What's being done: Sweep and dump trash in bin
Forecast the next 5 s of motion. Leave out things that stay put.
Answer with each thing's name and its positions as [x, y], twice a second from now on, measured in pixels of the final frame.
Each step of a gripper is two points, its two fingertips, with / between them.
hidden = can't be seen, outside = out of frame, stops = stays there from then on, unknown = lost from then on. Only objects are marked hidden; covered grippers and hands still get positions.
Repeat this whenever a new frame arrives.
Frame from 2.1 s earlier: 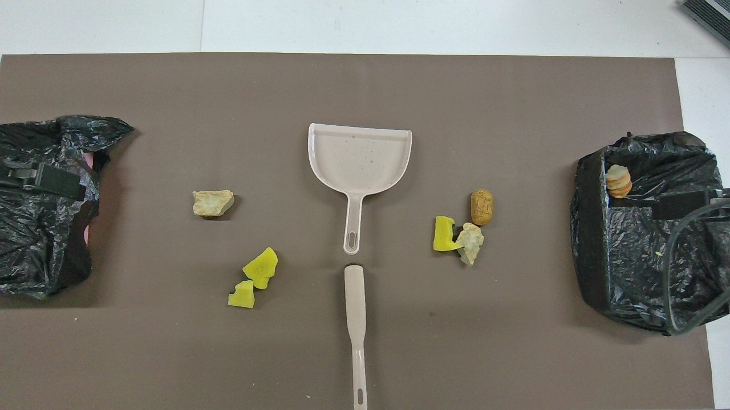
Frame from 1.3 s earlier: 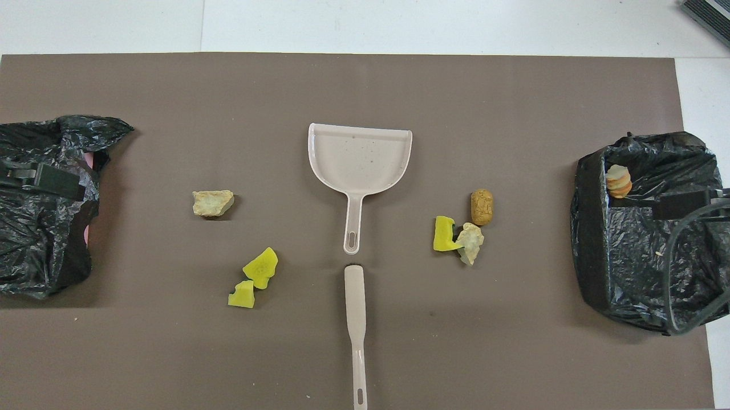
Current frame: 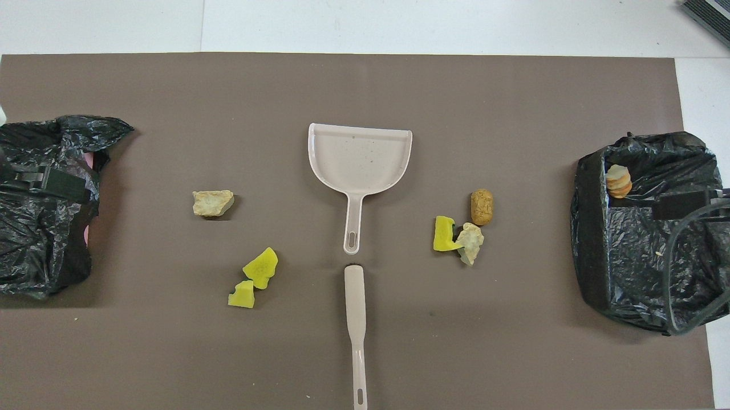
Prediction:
beige hand brush: [356, 333] [356, 333] [356, 333] [356, 333] [356, 333] [356, 333] [356, 333] [367, 335] [345, 324] [276, 301] [222, 309]
robot's left gripper: [82, 196]/[20, 192] [91, 198]/[29, 194] [116, 208]/[56, 201] [186, 230]/[129, 220] [272, 284]/[219, 271] [342, 331]/[295, 318] [377, 362]/[333, 354] [371, 369]/[353, 366] [348, 356]/[335, 355] [279, 332]/[264, 334] [243, 335]/[229, 343]
robot's right gripper: [727, 209]/[658, 210] [727, 209]/[658, 210] [727, 209]/[658, 211] [726, 210]/[657, 211] [729, 211]/[660, 213] [728, 213]/[659, 216] [722, 216]/[654, 219] [720, 218]/[653, 220] [713, 222]/[646, 224] [694, 220]/[629, 223] [533, 200]/[477, 194]

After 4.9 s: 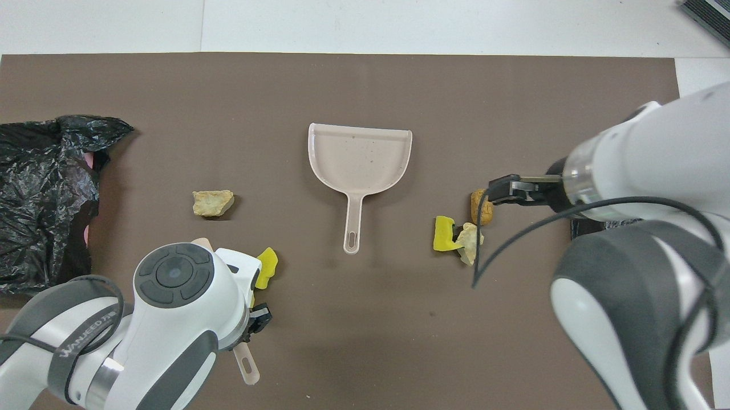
beige dustpan: [359, 171] [359, 171] [359, 171] [358, 170] [355, 168] [359, 188] [363, 250] [354, 281] [355, 290] [356, 298] [356, 298]
beige hand brush: [224, 307] [210, 319] [201, 293] [192, 262] [157, 233] [132, 223] [153, 216] [200, 227] [226, 248] [256, 270] [275, 294]
tan stone-like chunk: [212, 203] [212, 203] [212, 203] [212, 203] [212, 203] [212, 203] [217, 204] [240, 216] [267, 238] [297, 262] [326, 289]
larger yellow sponge piece: [261, 268] [261, 268] [261, 268] [261, 268] [261, 268] [261, 268] [261, 268] [263, 269] [269, 275] [284, 291] [319, 327]
robot's left gripper: [245, 335]/[231, 342] [248, 335]/[237, 346] [245, 299]/[237, 311] [235, 277]/[225, 288] [177, 259]/[164, 267] [123, 257]/[109, 260] [145, 250]/[133, 248] [195, 260]/[184, 256] [209, 276]/[198, 272] [247, 305]/[237, 299] [269, 322]/[257, 317]
robot's right gripper: [554, 203]/[497, 198] [424, 203]/[379, 196] [379, 226]/[336, 225] [368, 223]/[343, 223] [366, 216]/[352, 220] [423, 220]/[413, 233] [431, 257]/[428, 273] [414, 273]/[414, 289] [413, 287]/[414, 303] stops

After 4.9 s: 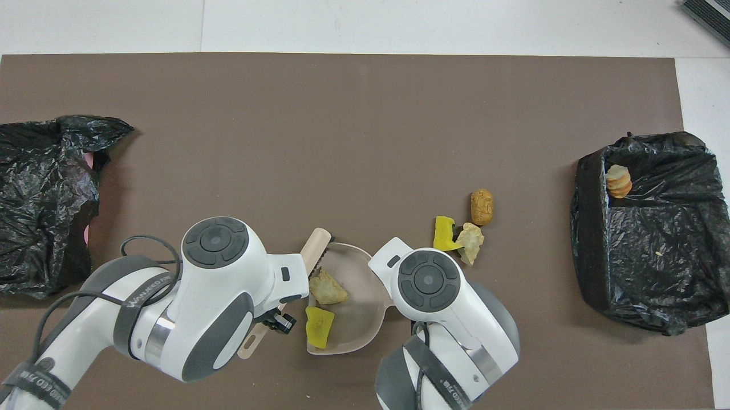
beige dustpan: [356, 298] [356, 298] [355, 301] [356, 304] [360, 302] [377, 289] [440, 267] [588, 228] [698, 228] [719, 242] [710, 241]
beige hand brush: [287, 289] [245, 306] [206, 321] [270, 330] [315, 338] [271, 306] [260, 297] [307, 326] [327, 339] stops
tan stone-like chunk: [326, 288] [325, 290] [323, 292] [333, 294] [357, 289] [370, 281] [430, 263] [574, 223] [685, 227] [666, 230] [655, 232]
larger yellow sponge piece: [318, 327] [319, 328] [318, 329] [328, 335] [351, 337] [366, 326] [423, 306] [557, 270] [668, 267] [671, 275] [672, 280]
small yellow sponge piece: hidden [252, 292] [252, 292] [296, 301] [353, 309] [353, 299] [402, 276] [540, 233] [651, 234] [632, 242] [622, 246]
robot's left gripper: [273, 321]/[263, 314] [249, 340]/[235, 339] [211, 354]/[197, 356] [281, 359]/[269, 360] [331, 378]/[319, 378] [278, 330]/[265, 333] [259, 321]/[246, 324] [318, 357]/[305, 359] [339, 377]/[327, 379] [344, 361]/[308, 368] [299, 272]/[256, 289]
robot's right gripper: [415, 290]/[416, 305] [415, 290]/[416, 305] [414, 291]/[415, 306] [417, 296]/[417, 311] [417, 296]/[418, 311] [428, 293]/[428, 309] [497, 271]/[495, 289] [671, 249]/[666, 268] outside outside outside

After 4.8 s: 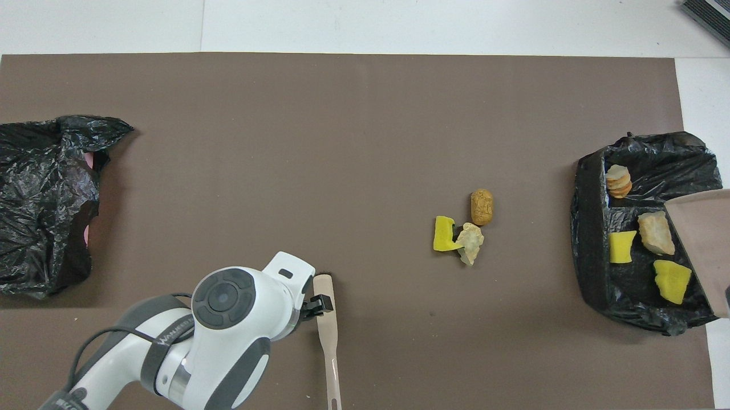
beige dustpan: [729, 251] [684, 230] [638, 209] [507, 178] [385, 159] [338, 167] stops
robot's left gripper: [321, 312]/[279, 326] [269, 236]/[224, 247] [179, 207]/[129, 209] [98, 210]/[39, 206] [100, 213]/[42, 208] [101, 214]/[42, 209] [99, 213]/[41, 208] [104, 214]/[46, 208] [134, 198]/[78, 188] [220, 184]/[171, 173] [312, 188]/[268, 178]
robot's right gripper: outside outside outside [566, 242]/[548, 253] [378, 216]/[362, 217] [341, 220]/[326, 219] [344, 222]/[328, 222] [368, 213]/[328, 211] [387, 282]/[334, 288] [372, 367]/[323, 379] [353, 367]/[309, 377]

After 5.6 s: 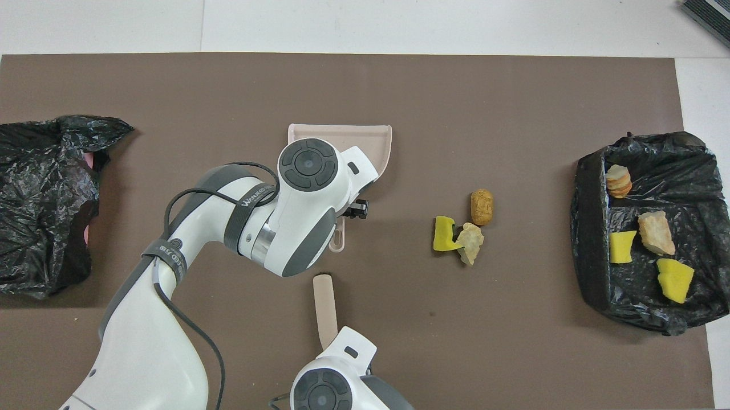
beige dustpan: [340, 170] [346, 171] [333, 155] [320, 168] [319, 198] [338, 235] [357, 265] [359, 257] [357, 248] stops
beige hand brush: [327, 339] [338, 339] [388, 332] [489, 284] [515, 270] [494, 275] [457, 287] [409, 299] [491, 267] [527, 231] [452, 262]
yellow and green sponge piece: [445, 233] [445, 233] [445, 233] [445, 233] [445, 233] [433, 242] [407, 252] [351, 258] [347, 249] stops
pale cream stone-like chunk: [470, 243] [470, 243] [470, 243] [470, 243] [470, 243] [455, 243] [426, 245] [370, 256] [369, 247] stops
brown nugget: [481, 206] [481, 206] [481, 206] [481, 206] [481, 206] [475, 206] [469, 205] [469, 205] [469, 205] [465, 206] [409, 224]
robot's left gripper: [352, 211]/[315, 205] [350, 222]/[335, 220] [337, 209]/[322, 208] [283, 219]/[270, 211] [256, 232]/[248, 218] [282, 265]/[279, 249] [298, 281]/[296, 266] [303, 275]/[300, 260] [297, 268]/[294, 253] stops
robot's right gripper: [348, 372]/[321, 379] [350, 377]/[338, 380] [399, 375]/[386, 377] [497, 329]/[482, 330] [534, 293]/[521, 294] [505, 312]/[494, 314] [466, 314]/[455, 317] [412, 338]/[401, 341] [515, 300]/[502, 303] [545, 260]/[534, 265] [466, 293]/[456, 297]

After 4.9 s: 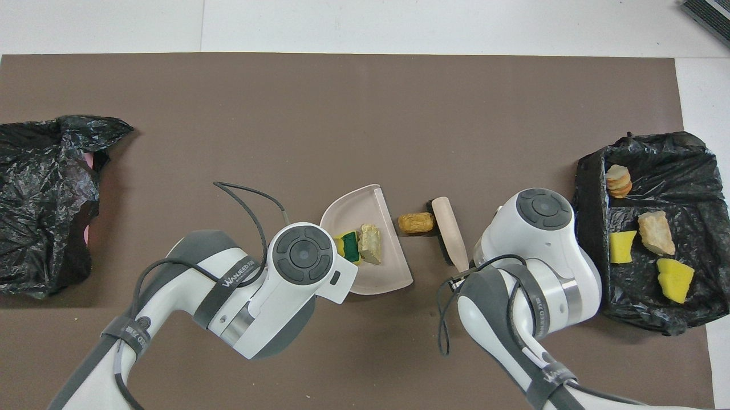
beige dustpan: [357, 245] [359, 239] [349, 225] [310, 196] [211, 172] [89, 165] [12, 199] [8, 212] [5, 207] hidden hidden
beige hand brush: [461, 259] [423, 275] [440, 289] [430, 316] [398, 336] [389, 342] [392, 334] [391, 325] stops
yellow and green sponge piece: [348, 247] [349, 245] [339, 234] [298, 210] [200, 187] [92, 175] hidden hidden hidden hidden [11, 227]
pale cream stone-like chunk: [370, 244] [362, 232] [348, 214] [308, 187] [210, 163] [104, 149] hidden hidden [1, 201] [9, 195] [20, 191]
brown nugget: [416, 222] [383, 221] [367, 203] [328, 173] [234, 148] [115, 138] [11, 173] [5, 188] [13, 181] [24, 174] [38, 168]
robot's left gripper: [300, 270]/[296, 256] [303, 266]/[299, 252] [300, 254]/[296, 240] [250, 221]/[246, 206] [141, 184]/[138, 168] outside outside outside outside outside outside
robot's right gripper: [476, 288]/[466, 292] [422, 311]/[412, 313] [461, 325]/[448, 327] [451, 371]/[437, 373] [386, 380]/[373, 380] [399, 381]/[387, 382] [397, 371]/[385, 371] [396, 359]/[384, 359] [400, 355]/[379, 357] [420, 307]/[374, 306] [496, 267]/[444, 266]

